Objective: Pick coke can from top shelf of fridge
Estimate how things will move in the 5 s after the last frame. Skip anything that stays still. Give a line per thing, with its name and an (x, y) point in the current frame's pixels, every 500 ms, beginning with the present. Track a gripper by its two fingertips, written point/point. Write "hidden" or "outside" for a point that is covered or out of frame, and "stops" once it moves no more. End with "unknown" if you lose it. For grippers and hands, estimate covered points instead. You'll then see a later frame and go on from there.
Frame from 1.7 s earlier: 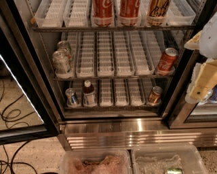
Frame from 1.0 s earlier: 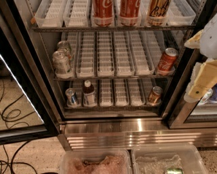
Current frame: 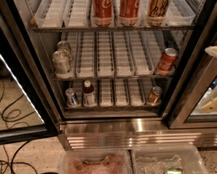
robot gripper: (198, 109)/(206, 50) (191, 101)/(210, 45) (183, 93)/(214, 40) (181, 69)/(216, 15) (176, 65)/(216, 7) (162, 67)/(200, 5) (141, 66)/(180, 8) (114, 63)/(162, 13) (101, 60)/(155, 13) (99, 57)/(153, 16) (98, 53)/(151, 14)

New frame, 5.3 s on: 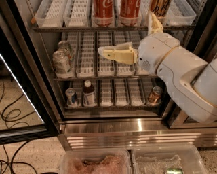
robot gripper: (99, 50)/(150, 12) (101, 43)/(150, 4) (100, 41)/(149, 3) (100, 38)/(148, 2) (101, 34)/(149, 1) (101, 30)/(151, 0) (102, 26)/(153, 0) (103, 24)/(150, 0) (105, 21)/(148, 0) (106, 21)/(152, 1) (108, 22)/(156, 1)

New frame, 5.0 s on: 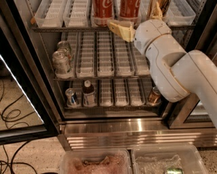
robot gripper: (108, 22)/(156, 1) (110, 19)/(151, 1) (113, 15)/(145, 1) (113, 15)/(145, 1) (114, 13)/(144, 0) (114, 9)/(143, 0) (113, 7)/(142, 0) (112, 2)/(141, 0) (113, 1)/(140, 0) (114, 0)/(139, 0) (116, 0)/(138, 0)

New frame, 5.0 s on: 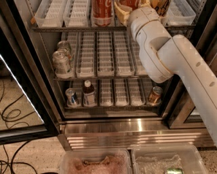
red coke can: (129, 7) hidden hidden hidden (140, 1) (146, 6) (152, 12) (150, 22) (148, 28) (137, 37) (134, 50)
robot gripper: (116, 0)/(138, 0) (116, 0)/(139, 0) (116, 0)/(139, 0) (121, 0)/(144, 0) (125, 0)/(150, 0) (131, 5)/(157, 0) (137, 9)/(164, 0) (135, 23)/(161, 7) (133, 29)/(159, 13) (122, 40)/(147, 23) (119, 53)/(143, 35)

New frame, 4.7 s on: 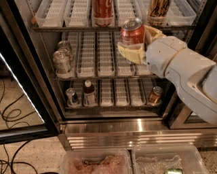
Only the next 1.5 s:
red coke can: (133, 41) (134, 54) (135, 68) (135, 77)
robot gripper: (119, 44)/(142, 26) (119, 57)/(143, 39) (120, 70)/(144, 53) (120, 79)/(145, 62)

